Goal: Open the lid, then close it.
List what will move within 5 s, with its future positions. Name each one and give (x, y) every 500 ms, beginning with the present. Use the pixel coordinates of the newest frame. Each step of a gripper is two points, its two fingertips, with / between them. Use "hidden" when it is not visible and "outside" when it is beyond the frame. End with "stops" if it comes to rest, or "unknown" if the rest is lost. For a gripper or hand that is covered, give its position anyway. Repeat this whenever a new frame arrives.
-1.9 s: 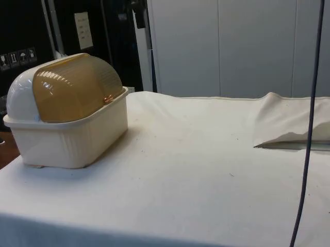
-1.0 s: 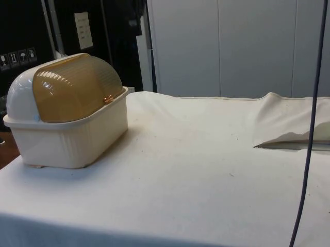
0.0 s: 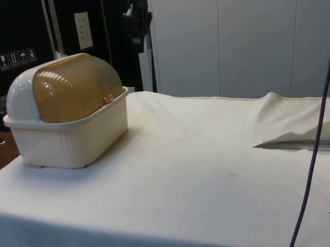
translucent amber lid: (76, 87) (76, 87) (76, 87) (76, 87) (76, 87) (76, 87) (76, 87) (76, 87) (76, 87) (73, 87) (68, 85)
black robot gripper: (139, 52)/(141, 51) (142, 68)/(144, 66) (144, 82)/(146, 80) (141, 89)/(144, 87) (137, 95)/(140, 94) (129, 101)/(132, 98) (122, 101)/(125, 99) (119, 101)/(121, 99) (116, 101)/(119, 99) (113, 100)/(115, 98) (108, 98)/(111, 96)

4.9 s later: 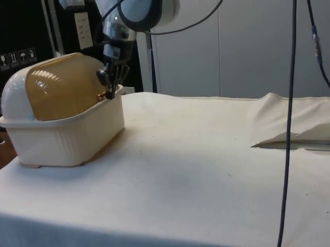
translucent amber lid: (70, 86) (64, 83) (66, 80) (64, 79) (61, 78) stops
black robot gripper: (109, 99)/(112, 97) (103, 93)/(106, 91) (98, 82)/(102, 80) (89, 73)/(92, 72) (79, 65)/(82, 63) (69, 55)/(72, 53) (67, 44)/(70, 43) (58, 40)/(61, 39) (55, 47)/(58, 46) (52, 55)/(55, 54) (54, 58)/(57, 57)

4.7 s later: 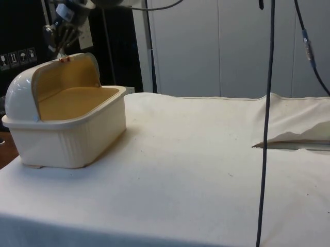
translucent amber lid: (60, 77) (63, 76) (66, 76) (62, 77) (61, 77) (61, 77) (64, 76) (63, 78) (64, 81) (74, 88) (74, 88)
black robot gripper: (51, 58)/(54, 57) (56, 59)/(60, 58) (62, 60)/(65, 59) (59, 63)/(62, 62) (56, 63)/(59, 62) (57, 59)/(60, 58) (65, 63)/(68, 62) (75, 73)/(78, 71) (85, 83)/(88, 81) (98, 88)/(101, 86) (111, 80)/(114, 78)

